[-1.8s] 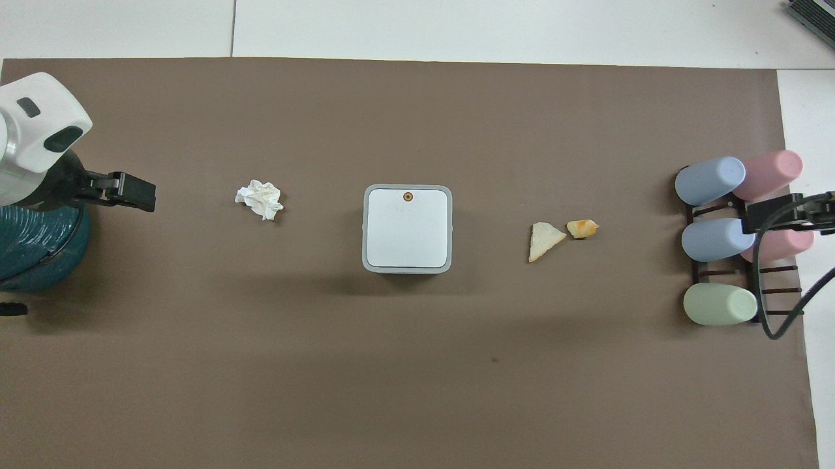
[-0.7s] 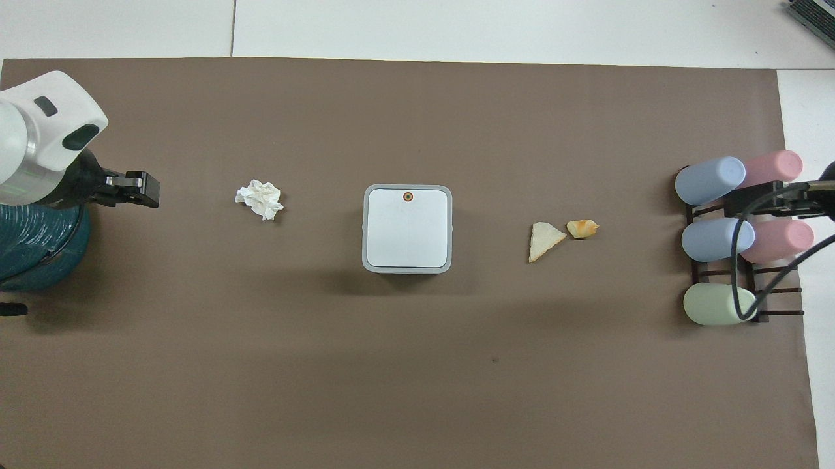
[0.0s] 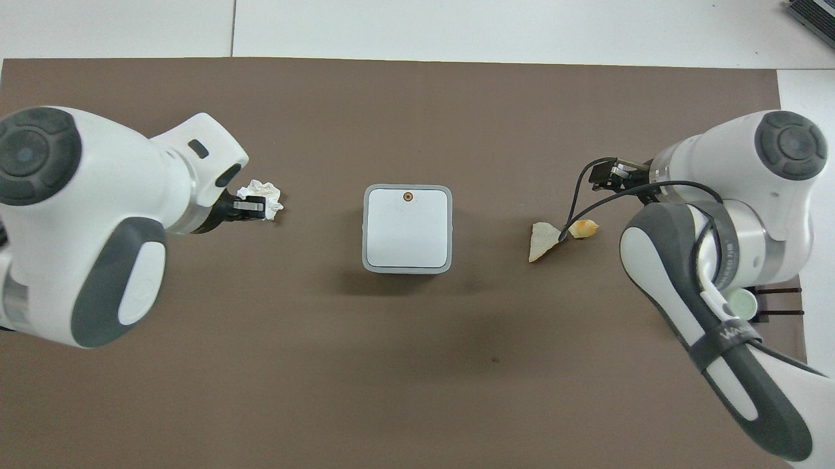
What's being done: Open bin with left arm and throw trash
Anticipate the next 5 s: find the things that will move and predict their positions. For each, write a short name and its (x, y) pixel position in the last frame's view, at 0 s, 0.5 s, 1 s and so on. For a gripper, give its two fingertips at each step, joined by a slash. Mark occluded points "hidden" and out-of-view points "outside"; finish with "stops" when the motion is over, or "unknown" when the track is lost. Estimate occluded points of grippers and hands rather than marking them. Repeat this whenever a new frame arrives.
white bin lid: (407, 228) (407, 228) (407, 228) (407, 228) (407, 228) (407, 228) (407, 244) (407, 255) stops
small bread piece: (582, 228) (582, 228) (582, 228) (583, 228) hidden hidden hidden hidden (436, 201) (429, 220) (424, 233)
robot's left gripper: (235, 211)/(235, 211) (329, 198)/(328, 198) (371, 192)/(370, 192) (402, 208)/(402, 208) (407, 211)/(407, 211) (406, 212)/(405, 212) (334, 184)/(333, 184) (263, 190)/(262, 190) (168, 187)/(158, 188) (145, 192)/(92, 193) (170, 193)/(108, 192)
robot's right gripper: (644, 203)/(596, 185) (609, 236)/(568, 218) (604, 244)/(573, 231) (592, 234)/(582, 230) (591, 224)/(589, 224) (593, 202)/(591, 201) (586, 192)/(584, 191) (492, 192)/(491, 191) (416, 215)/(414, 214) (418, 230)/(396, 215) (482, 193)/(435, 174)

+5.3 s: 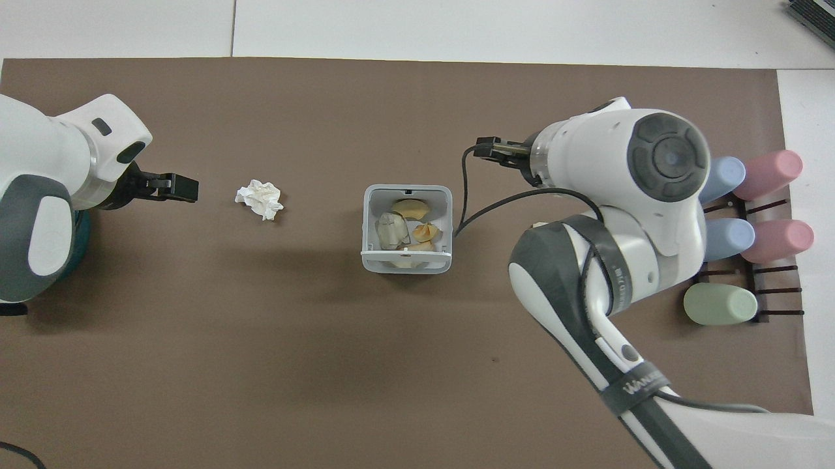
crumpled white tissue: (260, 199) (260, 199) (260, 199) (260, 199) (258, 200) (252, 191) (286, 178) (356, 180) hidden (421, 238) (421, 238)
triangular bread slice: hidden (544, 240) (544, 240) (544, 240) (544, 240) (545, 239) (547, 235) (552, 228) (566, 203) (558, 175) (479, 172)
robot's left gripper: (195, 194)/(137, 192) (216, 181)/(164, 182) (266, 184)/(220, 189) (277, 197)/(233, 203) (268, 201)/(247, 204) (258, 195)/(256, 196) (264, 155)/(262, 155) (380, 184)/(378, 184) (425, 226)/(420, 226) (414, 198)/(369, 205) (264, 157)/(202, 170)
robot's right gripper: (573, 161)/(520, 150) (694, 176)/(634, 170) (639, 211)/(588, 206) (580, 244)/(535, 228) (574, 258)/(533, 239) (569, 267)/(530, 248) (557, 264)/(528, 250) (549, 252)/(543, 249) (577, 220)/(571, 217) (543, 204)/(537, 200) (442, 204)/(437, 198)

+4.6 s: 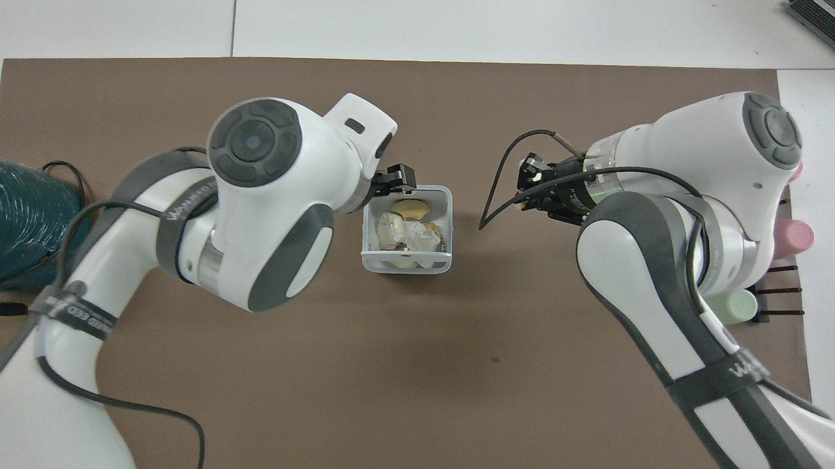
triangular bread slice: (535, 171) (462, 172) (406, 220) (401, 231) stops
robot's left gripper: (396, 186)/(341, 197) (213, 164)/(147, 175) (136, 190)/(63, 192) (139, 208)/(72, 208) (125, 208)/(57, 210) (103, 208)/(28, 207) (110, 205)/(37, 205) (104, 203)/(31, 204) stops
robot's right gripper: (521, 204)/(515, 199) (420, 208)/(415, 202) (406, 237)/(399, 229) (420, 244)/(392, 213) (465, 205)/(427, 177) (567, 170)/(515, 160) (717, 179)/(655, 172) (800, 207)/(731, 201) (791, 214)/(723, 209) (798, 216)/(729, 211) (798, 218)/(728, 212)

